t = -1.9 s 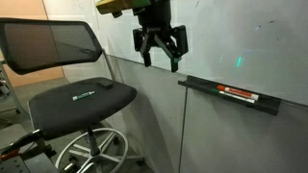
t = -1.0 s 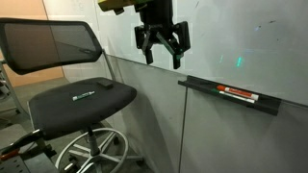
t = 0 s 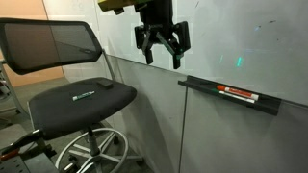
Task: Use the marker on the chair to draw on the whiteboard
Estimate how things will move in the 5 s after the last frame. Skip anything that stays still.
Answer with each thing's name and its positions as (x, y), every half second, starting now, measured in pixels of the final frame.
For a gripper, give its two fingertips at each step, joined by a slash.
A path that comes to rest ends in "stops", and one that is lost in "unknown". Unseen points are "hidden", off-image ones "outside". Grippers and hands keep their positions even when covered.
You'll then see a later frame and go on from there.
gripper: (176, 68)/(151, 65) (176, 68)/(151, 65) (176, 68)/(151, 65) (176, 68)/(151, 65) (176, 68)/(151, 65) (165, 75)/(141, 71) (141, 82)/(120, 78) (134, 83)/(113, 79) (135, 77)/(115, 73) (129, 71)/(110, 67) (129, 71)/(110, 67)

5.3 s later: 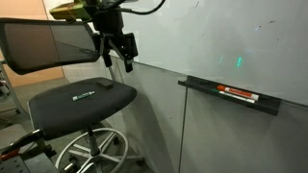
gripper: (129, 71)/(110, 67) (128, 73)/(109, 69) (109, 84)/(90, 80) (84, 95)/(65, 91) (79, 95)/(61, 92) (80, 94)/(64, 91) (79, 96)/(64, 93) (78, 97)/(64, 94) (84, 98)/(70, 96) (89, 98)/(77, 97) (88, 98)/(83, 98)

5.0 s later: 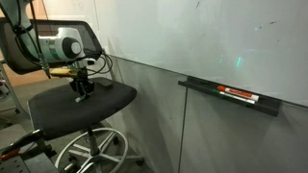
green and white marker: (85, 97) (85, 94) (85, 92) (99, 80) (114, 68) (120, 60) (124, 51) (129, 44) (133, 39) (134, 36) (136, 32)
gripper: (88, 98)/(83, 98) (87, 99)/(84, 99) (87, 95)/(84, 95) (100, 83)/(96, 83) (117, 71)/(114, 72) (124, 62)/(121, 63) (129, 53)/(126, 54) (133, 46)/(130, 47) (137, 40)/(134, 42) (137, 38)/(134, 40) (139, 34)/(136, 35)

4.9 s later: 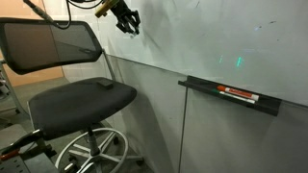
green and white marker: (136, 33) (137, 27) (137, 22) (137, 28) (140, 29) (143, 25) (145, 21) (145, 17) (140, 22) (131, 30) (123, 37)
gripper: (139, 34)/(136, 36) (140, 28)/(137, 30) (140, 23)/(137, 25) (140, 30)/(137, 32) (144, 32)/(141, 35) (148, 25)/(145, 28) (148, 23)/(146, 26) (150, 17)/(147, 20) (146, 22)/(143, 25) (134, 32)/(130, 34) (127, 39)/(124, 41)

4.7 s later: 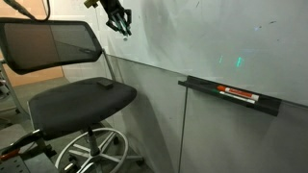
green and white marker: (126, 33) (121, 40) (127, 39) (134, 38) (135, 38) (136, 40) (137, 43) (140, 45) (144, 46) (146, 43) (145, 41)
gripper: (131, 35)/(127, 37) (125, 44)/(121, 46) (130, 42)/(127, 43) (140, 38)/(137, 40) (139, 41)/(136, 43) (141, 40)/(138, 41) (142, 44)/(139, 45) (145, 47)/(142, 49) (150, 48)/(147, 50) (152, 43)/(149, 45) (152, 42)/(149, 45)

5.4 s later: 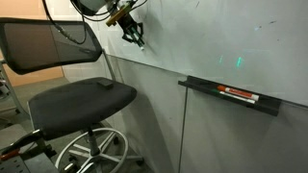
green and white marker: (139, 43) (131, 43) (123, 43) (126, 42) (131, 39) (134, 41) (136, 44) (138, 43) (140, 40) (136, 37) (116, 47)
gripper: (144, 44)/(141, 47) (139, 41)/(136, 43) (128, 45)/(125, 46) (133, 47)/(130, 48) (137, 41)/(134, 42) (139, 43)/(136, 44) (142, 46)/(139, 47) (144, 47)/(141, 48) (145, 41)/(142, 43) (143, 37)/(140, 39) (119, 51)/(115, 52)

